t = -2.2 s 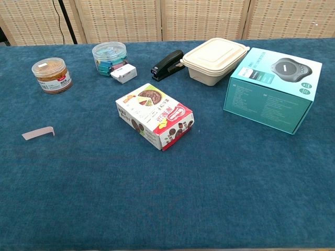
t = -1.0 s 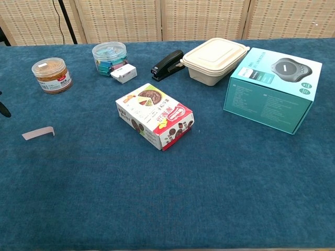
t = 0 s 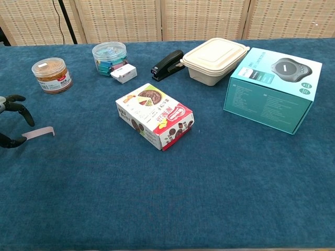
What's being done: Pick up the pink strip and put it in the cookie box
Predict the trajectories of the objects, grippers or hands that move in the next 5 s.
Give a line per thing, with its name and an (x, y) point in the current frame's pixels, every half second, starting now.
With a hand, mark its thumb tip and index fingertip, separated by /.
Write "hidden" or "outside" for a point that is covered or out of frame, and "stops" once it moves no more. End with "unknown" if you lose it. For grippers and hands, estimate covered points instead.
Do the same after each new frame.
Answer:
pink paper strip: (39, 132) (39, 131) (39, 131) (38, 133) (59, 104) (104, 83) (128, 90) (144, 100) stops
left robot hand: (26, 138)/(33, 125) (29, 136)/(33, 131) (32, 136)/(34, 131) (33, 133)/(33, 130) (53, 101)/(55, 99) (98, 77)/(101, 75) (122, 84)/(124, 82) (138, 93)/(141, 90) (144, 88)/(156, 69) (96, 69)/(107, 31) (31, 49)/(34, 0)

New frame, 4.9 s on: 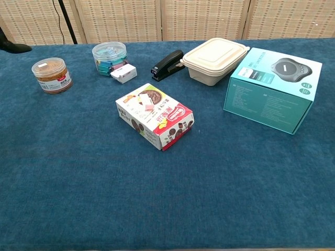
right robot hand: outside outside (252, 74)/(213, 80) (181, 70)/(159, 84) (158, 74)/(150, 89) (150, 76)/(141, 90) (148, 85)/(141, 98) (149, 94)/(142, 107) (152, 98)/(145, 111) (149, 97)/(143, 109) (143, 90)/(137, 102)

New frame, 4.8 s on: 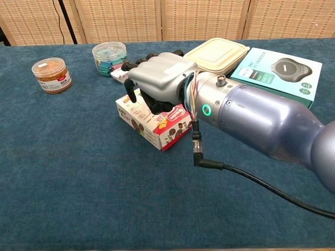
right robot hand: (141, 90)/(135, 102) (146, 90)/(140, 102) (150, 91)/(144, 103) (159, 95)/(153, 107) (163, 98)/(158, 110) (166, 100)/(161, 112) (166, 101)/(161, 113) (163, 101)/(159, 112) (164, 99)/(160, 110) (162, 102)/(157, 113) (162, 102)/(158, 113)

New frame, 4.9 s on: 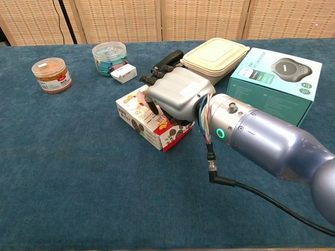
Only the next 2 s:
right robot hand: (161, 104)/(157, 115) (167, 98)/(164, 109) (157, 108)/(152, 119) (198, 101)/(171, 65) (231, 96)/(187, 22)

